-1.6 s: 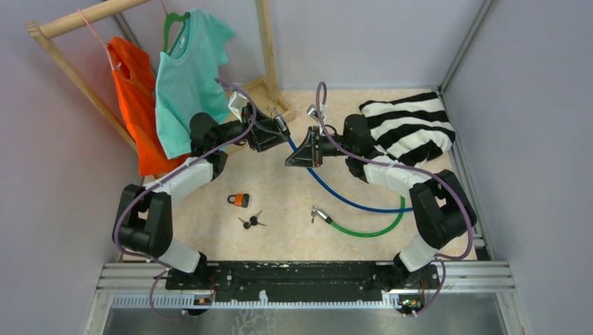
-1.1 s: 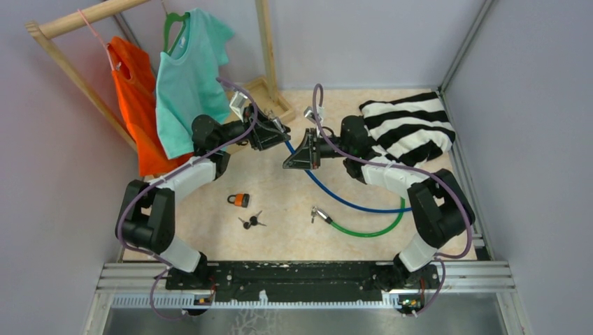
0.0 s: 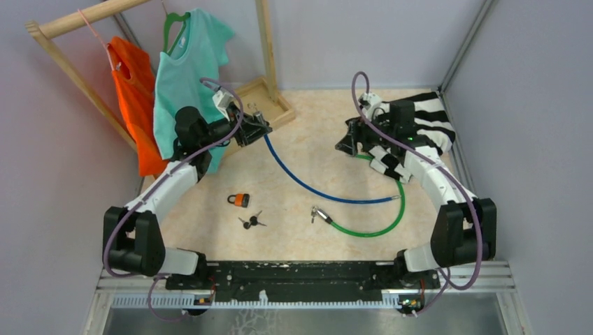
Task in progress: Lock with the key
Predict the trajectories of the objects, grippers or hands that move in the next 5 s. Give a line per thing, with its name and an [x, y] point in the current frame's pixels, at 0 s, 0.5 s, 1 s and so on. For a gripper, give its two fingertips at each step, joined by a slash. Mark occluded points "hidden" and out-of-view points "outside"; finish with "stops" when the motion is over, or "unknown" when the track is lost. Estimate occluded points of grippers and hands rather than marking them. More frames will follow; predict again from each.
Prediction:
blue cable lock: [315, 170] [307, 172] [298, 173] [297, 174] [295, 174] [295, 174] [296, 174] [300, 173] stops
small silver keys: [253, 107] [246, 115] [239, 122] [241, 123] [243, 123] [245, 124] [252, 125] [268, 124] [283, 124] [293, 125] [300, 128]
robot's left gripper: [268, 123]/[271, 127] [251, 119]/[255, 121] [249, 138]/[254, 140] [251, 139]/[255, 142] [252, 139]/[256, 142] [254, 141]/[258, 144] [255, 140]/[258, 142] [267, 142]/[269, 146] [288, 137]/[291, 141] [298, 140]/[299, 144] [300, 145]/[301, 149]
robot's right gripper: [334, 147]/[346, 139] [353, 169]/[370, 164] [366, 173]/[383, 173] [357, 178]/[372, 178] [348, 175]/[361, 173] [344, 168]/[348, 166] [344, 165]/[346, 164] [337, 148]/[339, 147] [330, 145]/[332, 144] [321, 148]/[322, 147] [314, 152]/[315, 150]

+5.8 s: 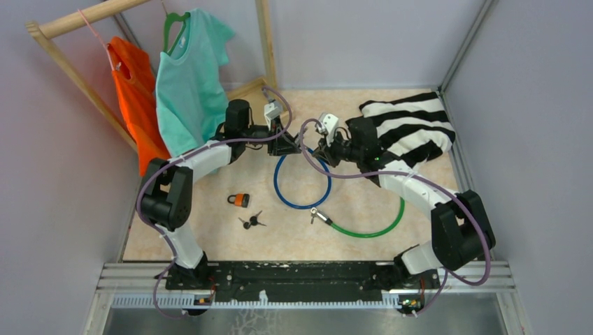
blue cable lock: [302, 176] [302, 176] [302, 176] [314, 180] [327, 183] [324, 179] [310, 170] [293, 170] stops
small silver keys: [303, 131] [305, 132] [307, 132] [308, 132] [302, 128] [286, 119] [259, 110] [246, 111] [254, 118] [262, 123] [265, 123]
robot's left gripper: [301, 146]/[302, 150] [302, 147]/[303, 151] [303, 148]/[303, 152] [304, 146]/[304, 151] [301, 146]/[303, 151] [281, 133]/[285, 136] [256, 123]/[260, 126] [247, 129]/[252, 132] [257, 138]/[261, 141] [261, 140]/[266, 143] [263, 139]/[267, 143]
robot's right gripper: [312, 153]/[313, 151] [311, 153]/[312, 151] [307, 150]/[308, 149] [303, 148]/[305, 145] [333, 159]/[346, 146] [363, 173]/[381, 169] [360, 176]/[378, 174] [347, 177]/[365, 175] [336, 175]/[353, 172] [325, 170]/[337, 166] [332, 165]/[333, 165]

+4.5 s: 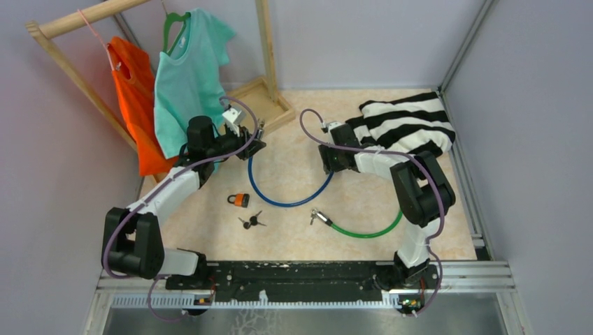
blue cable lock: [290, 174] [293, 174] [298, 173] [303, 172] [302, 174] [301, 177] [301, 178] [301, 178] [303, 176] [304, 173] [305, 171]
small silver keys: [262, 123] [265, 123] [277, 124] [294, 125] [297, 128] [299, 129] [301, 131] [304, 133] stops
robot's left gripper: [261, 140]/[266, 143] [263, 139]/[267, 143] [274, 140]/[277, 143] [292, 141]/[294, 145] [295, 143]/[297, 147] [297, 146]/[298, 150] [298, 146]/[299, 151] [300, 148]/[301, 153] [302, 149]/[303, 154] [304, 141]/[305, 146] [304, 148]/[304, 155]
robot's right gripper: [326, 169]/[337, 166] [332, 165]/[333, 165] [331, 158]/[331, 157] [322, 148]/[323, 147] [316, 152]/[317, 151] [314, 155]/[314, 154] [312, 156]/[313, 155] [312, 157]/[313, 156] [312, 156]/[312, 155] [313, 150]/[314, 149] [314, 155]/[315, 154]

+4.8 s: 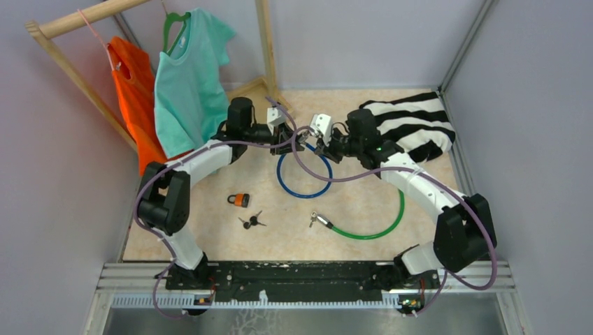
blue cable lock: [305, 169] [304, 173] [304, 175] [304, 176] [304, 176] [304, 176] [304, 176] [304, 178] stops
small silver keys: [307, 132] [307, 142] [307, 144] [307, 145] [307, 145] [307, 145] [306, 146] [305, 149] [305, 154] [305, 158] [305, 159]
robot's left gripper: [305, 142]/[305, 148] [304, 153]/[304, 160] [304, 154]/[305, 161] [303, 154]/[304, 160] [304, 153]/[305, 160] [304, 153]/[305, 160] [303, 154]/[304, 161] [303, 158]/[304, 165] [303, 162]/[303, 169] stops
robot's right gripper: [315, 150]/[315, 149] [314, 160]/[314, 159] [316, 165]/[321, 152] [308, 145]/[318, 132] [306, 144]/[313, 139] [307, 144]/[309, 142] [307, 144]/[307, 143] [306, 148]/[306, 146] [306, 152]/[306, 150] [306, 155]/[306, 153] [307, 156]/[307, 155]

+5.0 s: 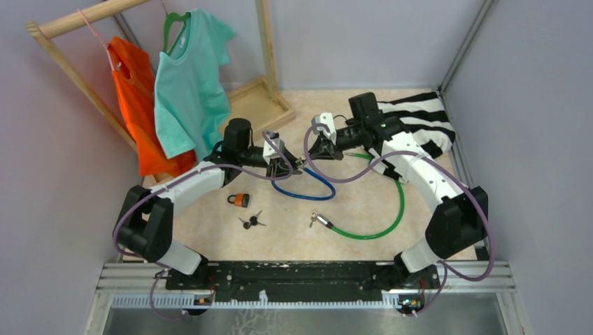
blue cable lock: [303, 181] [303, 180] [303, 181] [303, 180] [303, 180] [304, 180] [304, 179] [302, 181] [304, 180] [302, 179] [281, 158]
small silver keys: [305, 159] [305, 155] [305, 155] [305, 152] [307, 151] [307, 150] [308, 149] [305, 156] [309, 150] [316, 135] [322, 132]
robot's left gripper: [303, 166]/[302, 173] [302, 164]/[302, 171] [303, 164]/[302, 172] [302, 162]/[302, 169] [302, 160]/[302, 167] [302, 160]/[302, 167] [302, 157]/[303, 165] [302, 164]/[302, 171] [303, 161]/[302, 169] [301, 162]/[300, 169] [279, 136]/[281, 140]
robot's right gripper: [307, 156]/[307, 155] [306, 154]/[306, 152] [307, 154]/[307, 153] [307, 151]/[307, 150] [308, 149]/[308, 148] [309, 150]/[309, 149] [310, 147]/[310, 146] [308, 153]/[308, 152] [311, 149]/[311, 148] [320, 135]/[320, 134] [326, 132]/[326, 131]

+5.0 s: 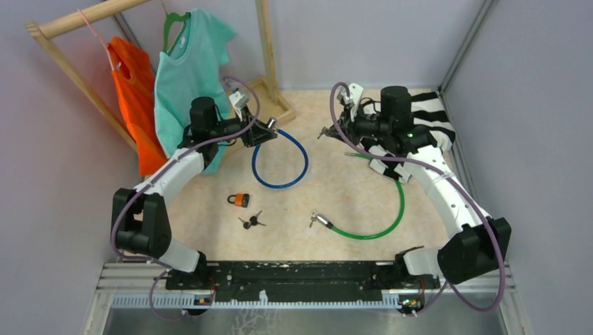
blue cable lock: [280, 156] [294, 155] [299, 161] [296, 163] stops
small silver keys: [322, 132] [325, 138] [327, 151] [326, 154] [314, 166] [296, 178] [288, 178] [288, 178] hidden hidden [288, 178]
robot's left gripper: [275, 131]/[278, 135] [282, 128]/[284, 129] [287, 136]/[289, 135] [278, 139]/[283, 137] [262, 128]/[277, 130] [249, 117]/[267, 128] [250, 124]/[266, 137] [273, 140]/[283, 160] [319, 191]/[316, 211] [347, 229]/[341, 239] [332, 235]/[331, 237]
robot's right gripper: [327, 131]/[328, 130] [329, 137]/[329, 136] [330, 151]/[330, 150] [330, 154]/[330, 153] [321, 162]/[322, 162] [297, 183]/[297, 183] [290, 182]/[299, 171] [332, 157]/[345, 145] [363, 163]/[382, 155] [369, 164]/[388, 157] [368, 166]/[386, 159]

